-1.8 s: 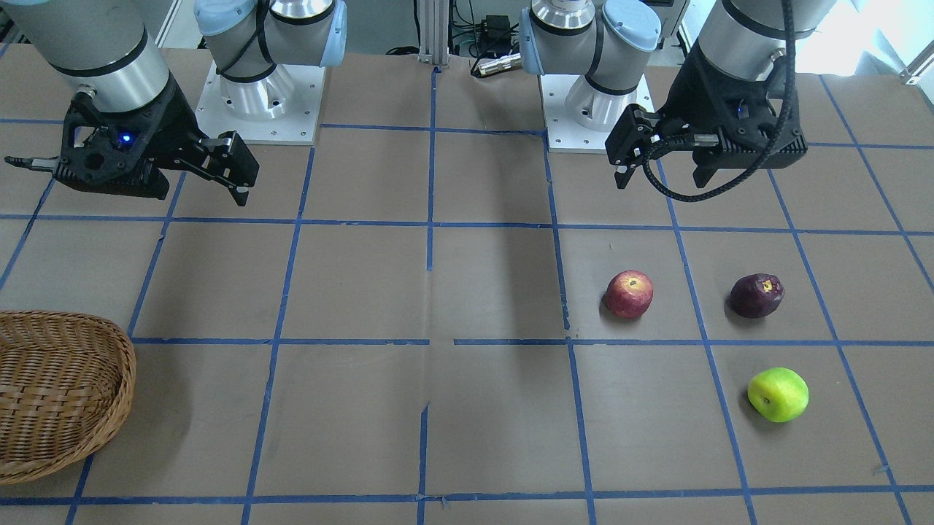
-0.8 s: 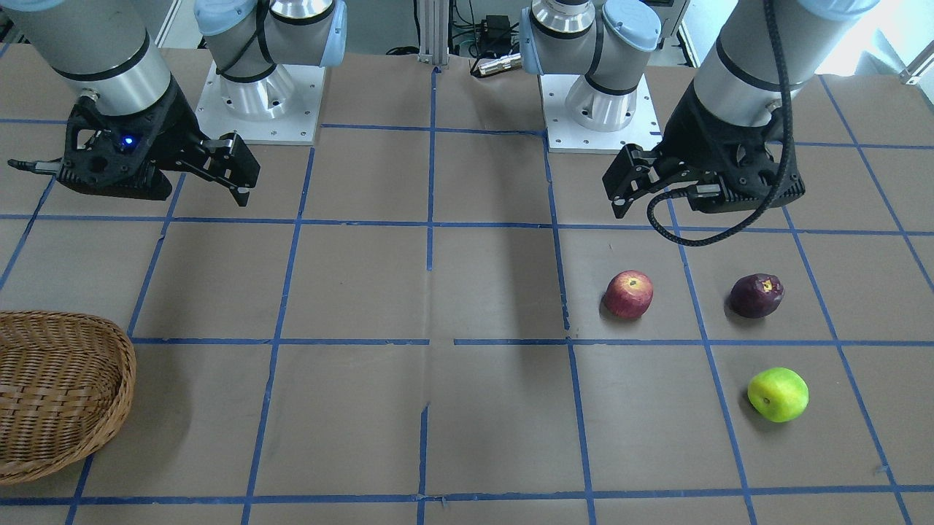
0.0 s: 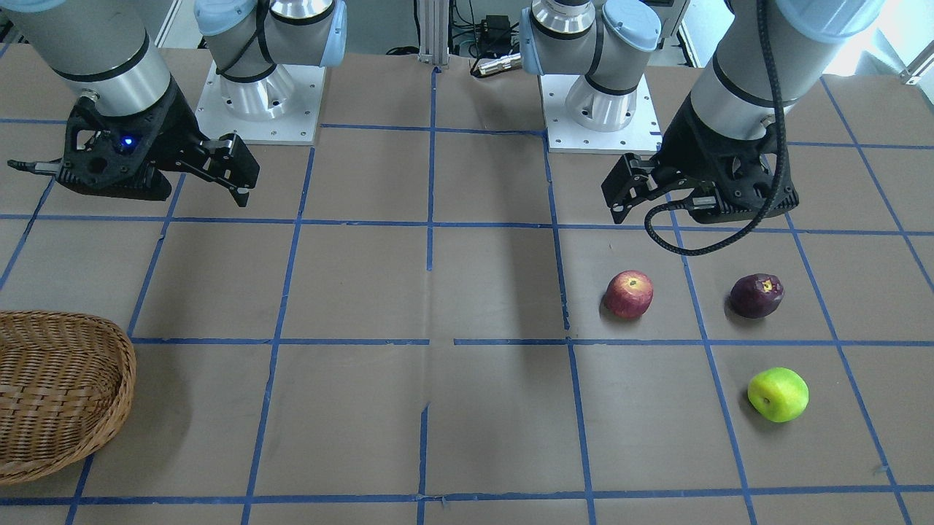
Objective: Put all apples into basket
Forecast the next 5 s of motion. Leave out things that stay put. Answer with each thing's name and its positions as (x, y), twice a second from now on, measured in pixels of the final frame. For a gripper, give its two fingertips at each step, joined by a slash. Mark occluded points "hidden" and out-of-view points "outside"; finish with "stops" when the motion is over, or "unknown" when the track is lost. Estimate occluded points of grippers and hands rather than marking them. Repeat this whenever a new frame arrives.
red apple: (629, 295) (629, 295) (629, 295) (629, 295) (629, 295) (624, 297) (610, 303) (596, 310) (545, 319) (470, 331) (426, 339)
robot's left gripper: (686, 210)/(618, 218) (684, 223)/(617, 231) (689, 252)/(628, 258) (683, 279)/(630, 284) (678, 294)/(631, 300) (656, 290)/(612, 296) (643, 287)/(602, 292) (640, 298)/(603, 303) (530, 312)/(489, 317) (452, 322)/(411, 326) (477, 326)/(421, 327)
robot's right gripper: (243, 201)/(171, 195) (243, 202)/(171, 196) (243, 202)/(171, 196) (243, 201)/(171, 195) (247, 202)/(176, 195) (247, 202)/(176, 195) (247, 202)/(176, 196) (247, 202)/(176, 196) (244, 210)/(172, 204) (241, 231)/(168, 225) (258, 262)/(190, 256)

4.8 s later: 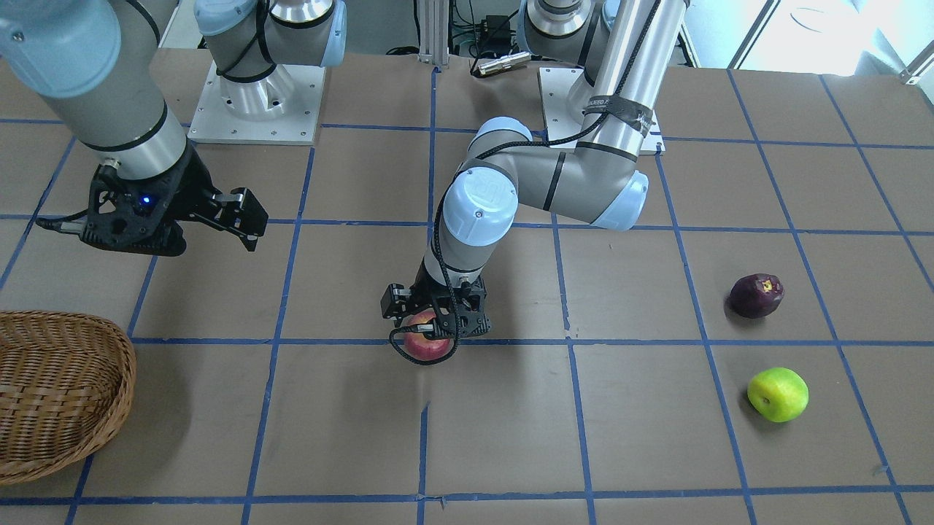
red apple: (426, 338) (426, 340) (426, 342) (426, 343) (426, 343) (373, 339) (286, 332) (200, 326) (72, 344) hidden hidden
dark purple apple: (756, 295) (756, 295) (756, 295) (756, 295) (756, 295) (738, 298) (708, 303) (679, 309) (560, 323) (509, 351) (479, 382)
robot's left gripper: (449, 320)/(402, 324) (579, 327)/(520, 325) (782, 324)/(727, 319) (808, 295)/(760, 287) (787, 307)/(742, 298) (778, 298)/(734, 288) (777, 313)/(738, 302) (710, 308)/(669, 300) (580, 314)/(537, 311) (477, 334)/(432, 334) (453, 339)/(400, 340)
robot's right gripper: (252, 245)/(183, 239) (278, 287)/(212, 283) (397, 325)/(337, 318) (440, 333)/(386, 325) (448, 340)/(396, 333) (449, 343)/(406, 337) (424, 332)/(379, 325) (252, 326)/(202, 318) (98, 342)/(43, 343) (9, 373)/outside outside

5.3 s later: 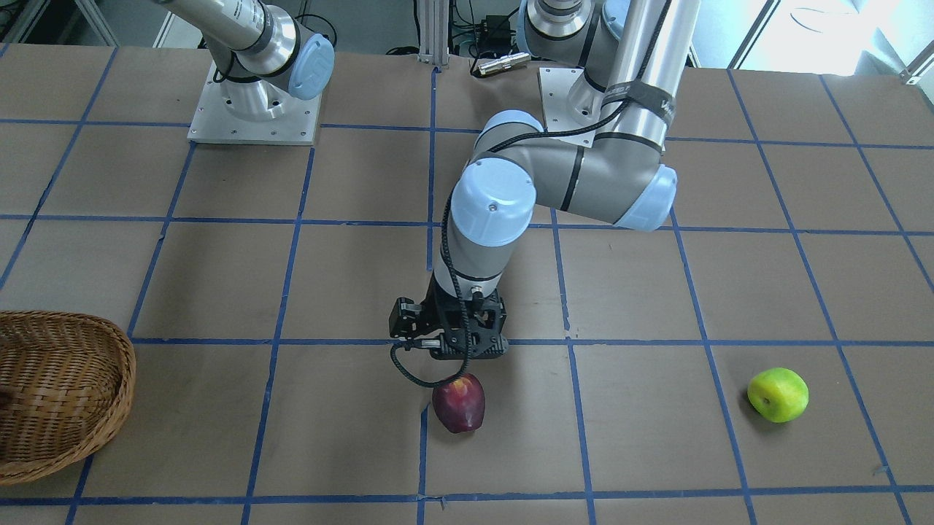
dark purple apple: (458, 403) (455, 397) (452, 394) (452, 394) (452, 394) (454, 397) (454, 398) (424, 392) (382, 384) (295, 387) (165, 399)
green apple: (778, 394) (778, 394) (778, 394) (778, 394) (778, 394) (778, 394) (780, 394) (738, 376) (677, 352) (605, 341) (521, 345)
robot's left gripper: (468, 344)/(410, 346) (590, 343)/(526, 342) (789, 342)/(733, 334) (851, 374)/(801, 366) (833, 391)/(788, 391) (808, 389)/(769, 397) (788, 379)/(752, 387) (786, 373)/(756, 378) (718, 339)/(689, 342) (589, 320)/(556, 326) (468, 335)/(430, 341)
robot's right gripper: outside outside (129, 331)/(51, 342) (323, 339)/(254, 345) (424, 358)/(362, 361) (477, 376)/(419, 378) (480, 384)/(425, 385) (478, 386)/(425, 386) (457, 374)/(408, 373) (302, 362)/(246, 353) (116, 380)/(60, 370)

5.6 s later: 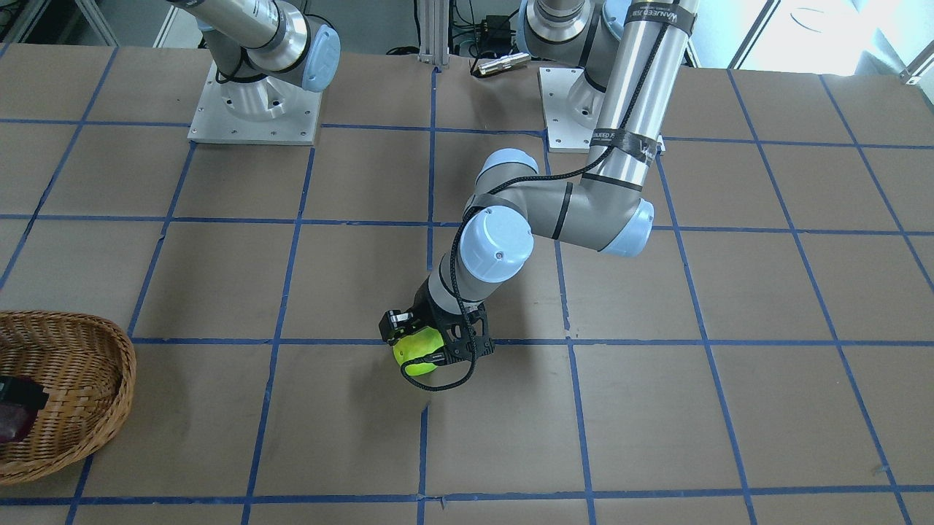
dark purple apple: (6, 414) (15, 400) (18, 398) (16, 403) stops
green apple: (419, 349) (415, 351) (413, 351) (413, 351) (413, 351) (414, 352) (416, 353) (416, 354) (415, 354) (396, 354) (362, 355)
robot's left gripper: (430, 332)/(391, 340) (470, 341)/(419, 351) (578, 313)/(519, 312) (653, 223)/(590, 218) (650, 172)/(583, 167) (665, 176)/(598, 178) (677, 170)/(610, 173) stops
robot's right gripper: (42, 401)/outside (39, 397)/outside (38, 388)/outside (116, 377)/(47, 374) (292, 367)/(225, 360) (403, 361)/(342, 355) (441, 352)/(383, 355) (442, 356)/(386, 361) (437, 348)/(385, 352) (437, 344)/(395, 348) (379, 339)/(332, 341)

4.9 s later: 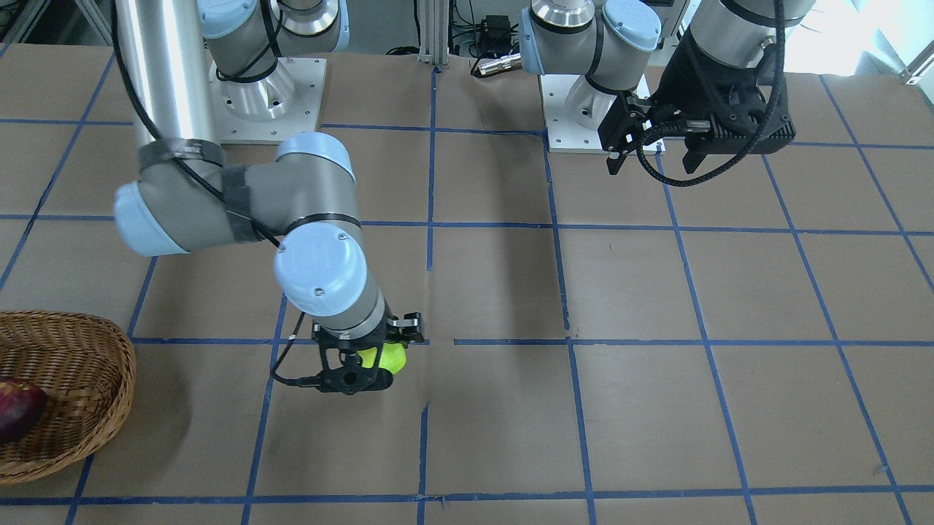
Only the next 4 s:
green apple: (381, 353) (256, 367) (131, 382) (45, 389) (68, 376) (83, 367) stops
robot's right gripper: (398, 340)/(352, 342) (202, 346)/(149, 344) (93, 372)/(38, 371) (84, 379)/(30, 379) (84, 368)/(17, 368) (134, 293)/(61, 287) (217, 190)/(144, 184) (237, 163)/(167, 157) (252, 164)/(180, 159)

